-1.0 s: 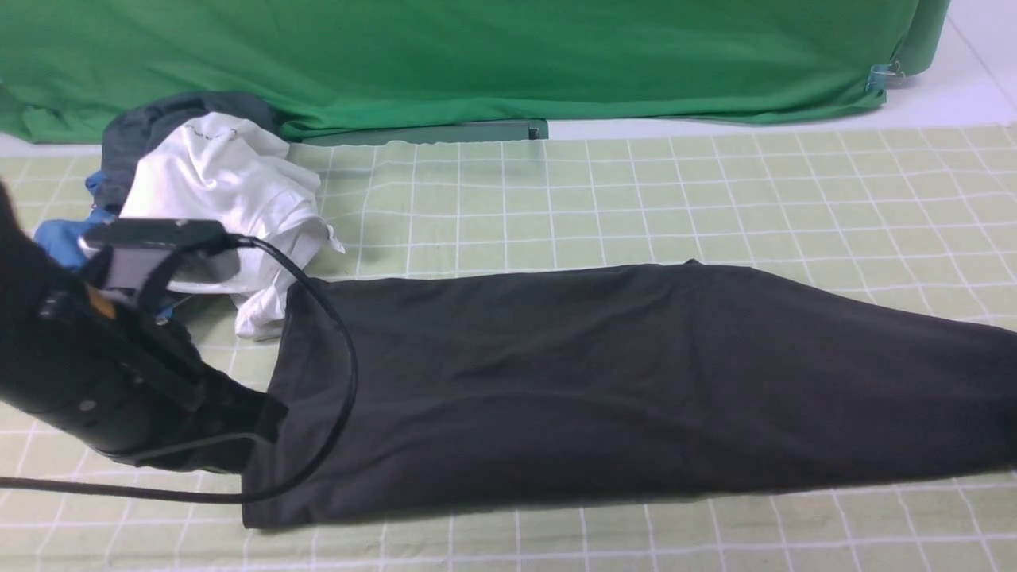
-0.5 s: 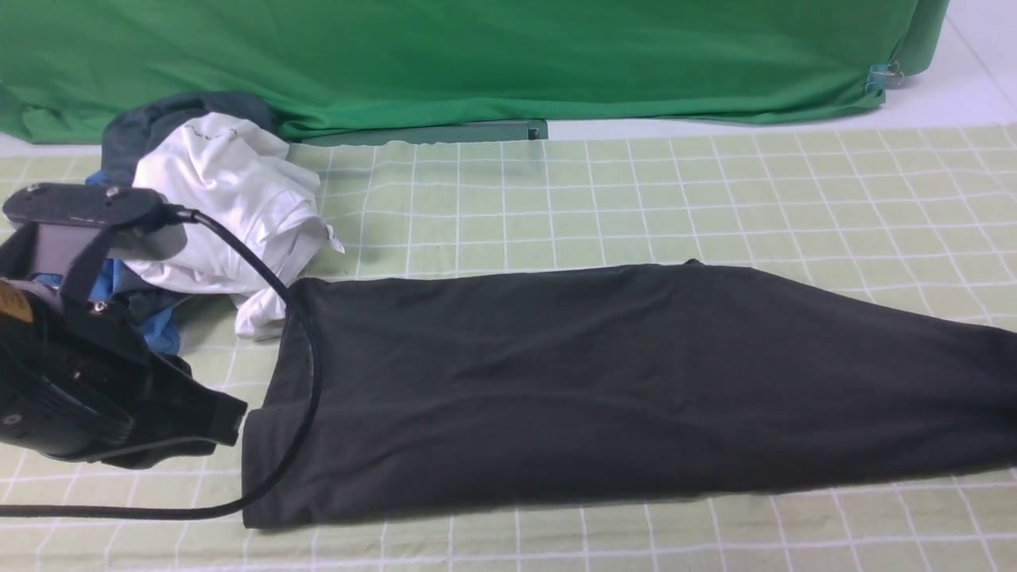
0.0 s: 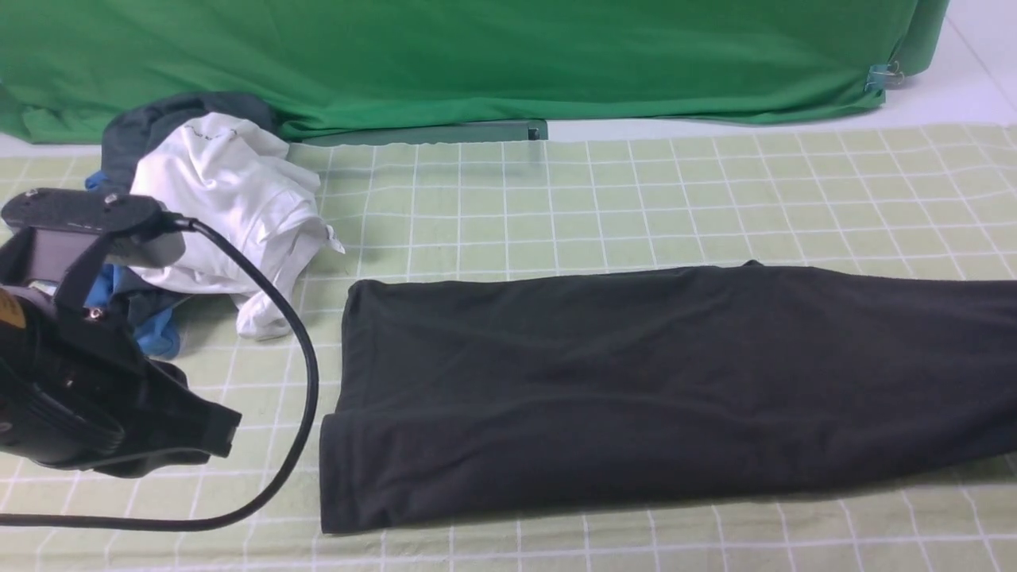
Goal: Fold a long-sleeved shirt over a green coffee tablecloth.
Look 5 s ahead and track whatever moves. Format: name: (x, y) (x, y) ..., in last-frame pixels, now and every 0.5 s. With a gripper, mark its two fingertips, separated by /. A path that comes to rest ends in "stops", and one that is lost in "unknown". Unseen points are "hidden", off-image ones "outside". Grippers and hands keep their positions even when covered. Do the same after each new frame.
dark long-sleeved shirt: (693, 392) (664, 386) (578, 391) (540, 400) stops
robot's left gripper: (194, 441)/(196, 441) (203, 411)/(205, 411) (204, 410)/(205, 410) (204, 410)/(206, 410) (204, 409)/(206, 409) (264, 385)/(265, 385) (405, 429)/(406, 429) (361, 465)/(362, 466) (335, 375)/(337, 375) (180, 319)/(181, 320) (94, 419)/(96, 420)
robot's right gripper: outside (929, 240)/(935, 240) (535, 298)/(541, 297) (343, 428)/(365, 420) (340, 358)/(395, 332) (656, 254)/(656, 254) (678, 398)/(678, 398) (704, 491)/(704, 491) (747, 375)/(747, 375) outside outside

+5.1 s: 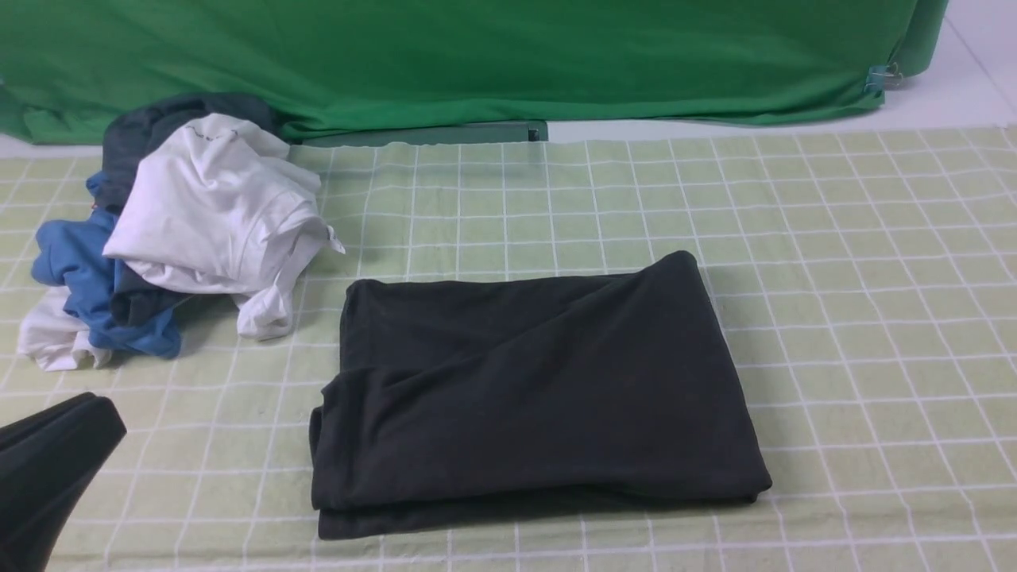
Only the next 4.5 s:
robot's left gripper: (93, 417)/(95, 418) (93, 417)/(95, 418) (39, 375)/(41, 376) (10, 448)/(12, 448) (40, 480)/(42, 480) stops

